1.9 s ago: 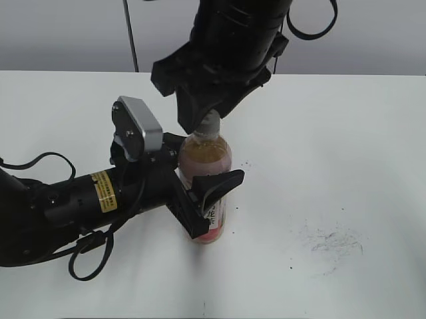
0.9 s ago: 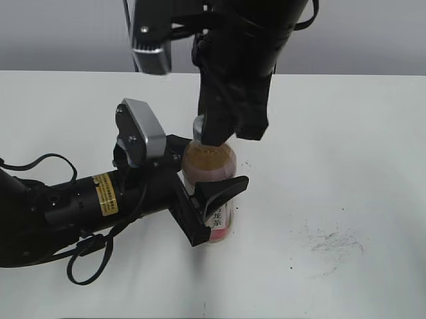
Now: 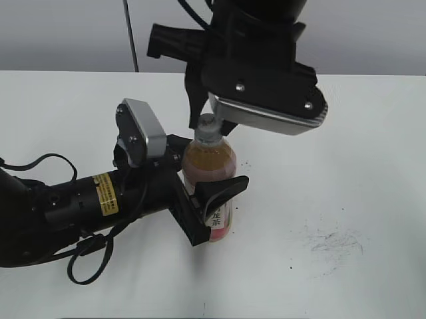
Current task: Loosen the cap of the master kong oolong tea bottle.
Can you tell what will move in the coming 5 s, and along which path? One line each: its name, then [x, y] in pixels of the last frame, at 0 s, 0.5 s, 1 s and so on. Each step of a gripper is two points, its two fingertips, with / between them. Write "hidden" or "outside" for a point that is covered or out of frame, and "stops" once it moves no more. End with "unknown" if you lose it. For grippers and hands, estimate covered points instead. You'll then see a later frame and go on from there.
white bottle cap: [208, 127] [211, 126] [212, 126] [215, 115] [244, 106] [305, 106] [330, 152] [345, 197] [342, 222] [328, 230] [325, 232]
robot's right gripper: [222, 125]/[197, 121] [223, 119]/[201, 121] [224, 117]/[202, 120] [227, 112]/[205, 115] [243, 96]/[219, 94] [327, 115]/[311, 102] [330, 160]/[335, 149] [354, 231]/[362, 220] [329, 223]/[340, 215] [321, 236]/[339, 223] [331, 214]/[358, 201]

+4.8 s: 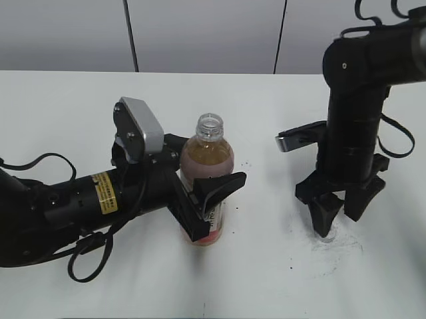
robot's left gripper: [224, 150]/[241, 173] [224, 150]/[241, 173] [222, 147]/[242, 174] [218, 143]/[242, 172] [213, 107]/[240, 136] [198, 65]/[229, 93] [140, 39]/[177, 65] [34, 143]/[75, 159] outside stops
robot's right gripper: [323, 233]/[348, 220] [347, 173]/[377, 159] [356, 160]/[388, 146] [358, 160]/[390, 145] [358, 160]/[390, 145] [359, 160]/[391, 145] [360, 159]/[392, 144] [360, 159]/[392, 144] [402, 195]/outside outside outside

